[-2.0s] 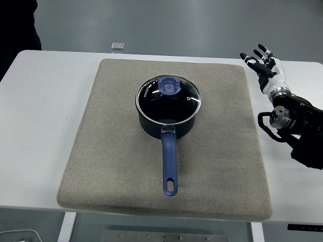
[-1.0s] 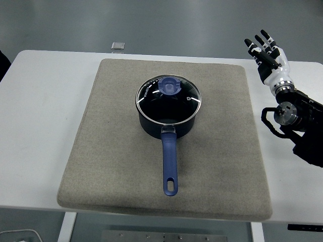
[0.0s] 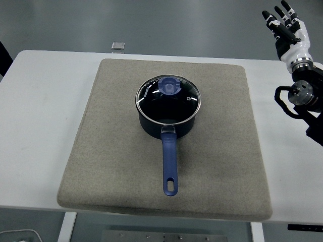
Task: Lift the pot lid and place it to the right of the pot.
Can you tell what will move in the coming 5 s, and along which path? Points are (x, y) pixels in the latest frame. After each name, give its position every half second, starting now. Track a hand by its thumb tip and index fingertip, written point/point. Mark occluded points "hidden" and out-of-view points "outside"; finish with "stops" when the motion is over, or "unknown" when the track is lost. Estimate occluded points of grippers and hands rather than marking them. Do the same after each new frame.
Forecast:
white and black robot hand: (263, 12)/(283, 2) (263, 12)/(283, 2) outside outside (196, 27)/(163, 0) (188, 55)/(149, 20) (188, 76)/(149, 51) (186, 88)/(145, 66) (183, 94)/(143, 72) (179, 98)/(140, 77) (176, 100)/(138, 80)

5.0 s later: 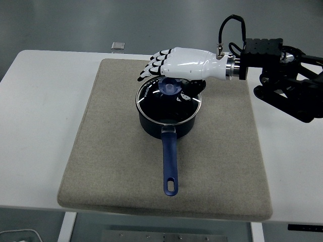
glass pot lid with blue knob: (168, 99) (168, 99) (167, 99) (167, 99) (167, 99) (167, 100) (167, 101) (165, 101) (165, 101) (164, 101) (163, 94)
white and black robot hand: (176, 100)/(138, 80) (183, 98)/(144, 80) (185, 99)/(152, 78) (186, 99)/(154, 80) (185, 99)/(155, 82) (184, 99)/(155, 83) (182, 100)/(154, 88) (180, 100)/(152, 91) (179, 99)/(152, 91) (179, 98)/(151, 90) (177, 92)/(151, 81)

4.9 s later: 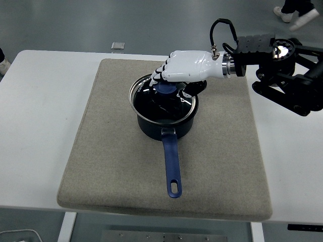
glass pot lid with blue knob: (162, 98) (168, 77) (184, 60) (203, 55) (219, 62) (225, 76) (229, 84) (231, 89) (231, 92) stops
white and black robot hand: (177, 95)/(150, 85) (178, 74)/(157, 61) (192, 58)/(173, 48) (211, 53)/(195, 40) (226, 61)/(211, 47) (231, 74)/(217, 62) (234, 82)/(221, 70) (237, 88)/(224, 75) (237, 91)/(224, 79) (237, 91)/(222, 79) (239, 93)/(220, 78)

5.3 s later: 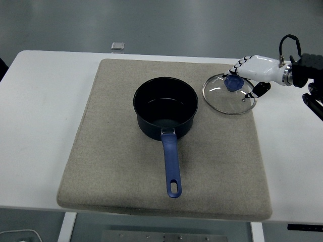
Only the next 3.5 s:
white and black robot hand: (245, 96)/(223, 76) (247, 87)/(224, 65) (241, 76)/(218, 53) (220, 53)/(203, 20) (215, 34)/(206, 2) (221, 21)/(224, 0) (229, 9)/(243, 0) (219, 18)/(231, 0)

